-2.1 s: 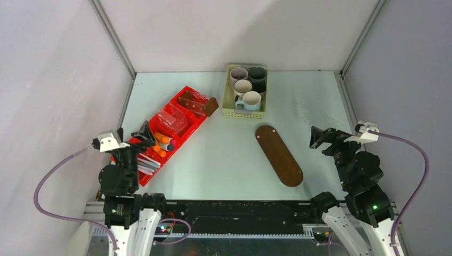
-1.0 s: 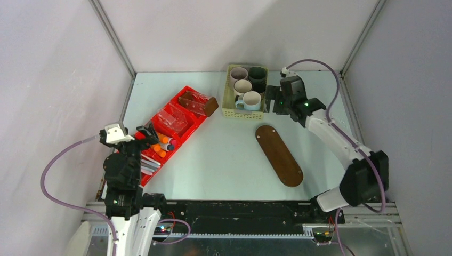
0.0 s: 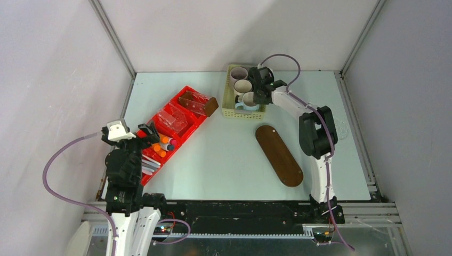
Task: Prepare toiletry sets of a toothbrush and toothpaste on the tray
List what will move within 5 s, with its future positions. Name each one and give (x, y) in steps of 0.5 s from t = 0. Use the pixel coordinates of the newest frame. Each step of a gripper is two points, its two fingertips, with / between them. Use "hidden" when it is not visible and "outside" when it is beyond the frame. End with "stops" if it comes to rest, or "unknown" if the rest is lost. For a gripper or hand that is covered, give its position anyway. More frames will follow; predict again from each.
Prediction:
light blue mug: (249, 102) (266, 100) (282, 98) (299, 96) (302, 99) stops
robot's left gripper: (129, 126)/(152, 120) (129, 126)/(152, 120) (131, 126)/(154, 120) (134, 125)/(157, 121) (135, 125)/(158, 121) stops
robot's right gripper: (257, 102)/(260, 102) (260, 100)/(261, 100) (276, 87)/(277, 86) (307, 92)/(308, 91) (309, 98)/(310, 97) (311, 96)/(312, 95) (311, 95)/(312, 94) (310, 95)/(311, 95) (304, 95)/(316, 89) (309, 79)/(326, 83) (309, 93)/(317, 97)

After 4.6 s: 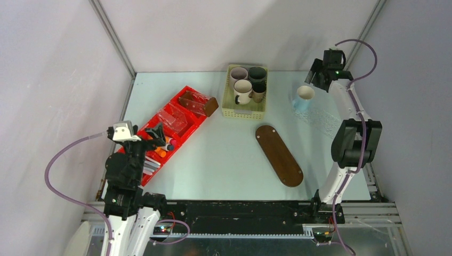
robot's left gripper: (138, 124)/(161, 122) (138, 124)/(161, 122) (138, 124)/(161, 121) (138, 124)/(161, 121) (138, 124)/(161, 121) (138, 124)/(161, 121) (138, 124)/(161, 121) (138, 124)/(161, 121) (141, 123)/(163, 120) (150, 116)/(170, 108) (155, 118)/(168, 107)
robot's right gripper: (310, 81)/(324, 87) (309, 95)/(315, 98) (313, 99)/(314, 100) (314, 101)/(315, 101) (313, 100)/(314, 100) (313, 99)/(314, 99) (312, 99)/(314, 99) (310, 97)/(317, 99) (307, 82)/(327, 85) (270, 101)/(291, 100) (264, 114)/(284, 111)

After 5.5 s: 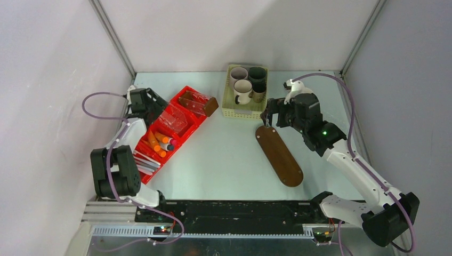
clear textured toothbrush holder: (172, 119) (175, 117) (177, 114) (166, 109) (182, 110) (203, 111) (221, 106) (231, 102) (236, 101) (240, 99) (250, 102)
robot's left gripper: (157, 114)/(167, 103) (164, 114)/(170, 105) (172, 106)/(173, 104) (166, 95)/(168, 93) (177, 97)/(178, 96) (198, 95)/(199, 94) (217, 90)/(217, 89) (224, 86)/(224, 85) (230, 86)/(229, 85) (230, 91)/(228, 81) (203, 87)/(220, 88)
robot's right gripper: (262, 115)/(281, 111) (261, 115)/(281, 111) (261, 115)/(281, 111) (260, 116)/(279, 112) (241, 124)/(259, 115) (224, 130)/(239, 118) (220, 127)/(233, 116) (224, 119)/(234, 113) (228, 114)/(232, 112) (234, 113)/(234, 113) (250, 118)/(250, 118)

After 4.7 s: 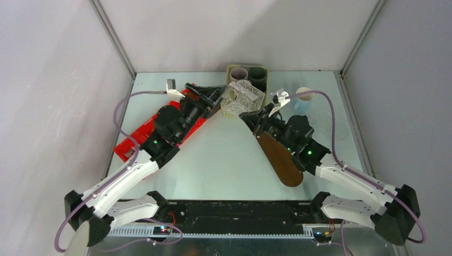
clear textured toothbrush holder: (242, 98) (250, 108) (249, 119) (248, 122) (247, 124) (245, 127) (248, 116) (254, 108) (259, 111) (264, 113) (290, 114)
robot's left gripper: (222, 96)/(226, 86) (203, 85)/(221, 97) (226, 107)/(232, 126) (230, 105)/(236, 120) (236, 112)/(239, 122) (235, 116)/(236, 120) (231, 111)/(234, 112) (239, 111)/(242, 112) (242, 117)/(245, 117) (228, 114)/(248, 117) (169, 114)/(190, 114)
robot's right gripper: (241, 114)/(241, 114) (250, 126)/(250, 126) (251, 133)/(251, 133) (250, 136)/(250, 136) (249, 138)/(249, 138) (250, 135)/(254, 130) (254, 123)/(269, 117) (254, 117)/(269, 116) (264, 111)/(269, 112) (276, 111)/(278, 111) (310, 106)/(312, 105)

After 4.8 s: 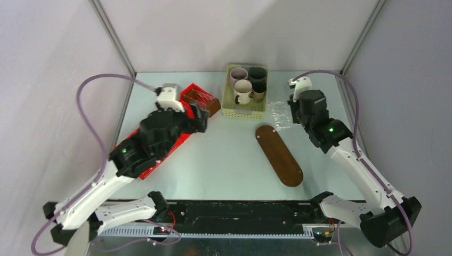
clear textured toothbrush holder: (281, 115) (311, 113) (328, 115) (323, 115) (320, 116) (322, 115) (323, 115) (323, 115) (323, 116) (324, 116) (321, 114)
robot's left gripper: (187, 109)/(208, 111) (158, 122)/(180, 122) (155, 122)/(177, 121) stops
robot's right gripper: (296, 108)/(298, 107) (331, 105)/(333, 104) (335, 109)/(337, 108) (330, 110)/(331, 110) (327, 110)/(332, 106) (338, 94)/(351, 91) (344, 102)/(354, 109) (336, 110)/(342, 118) (335, 115)/(337, 118) (337, 114)/(338, 116) (331, 109)/(332, 110)

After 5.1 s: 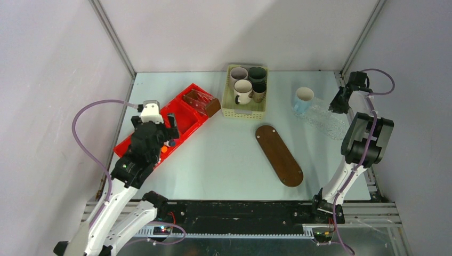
robot's right gripper: (331, 110)/(333, 111) (334, 111)/(335, 112) (333, 111)/(334, 112) (332, 112)/(333, 113) (331, 113)/(334, 115) (335, 102)/(344, 108) (307, 87)/(320, 90) (265, 84)/(277, 83) (247, 83)/(256, 82) (247, 86)/(249, 85) (245, 93)/(247, 93)

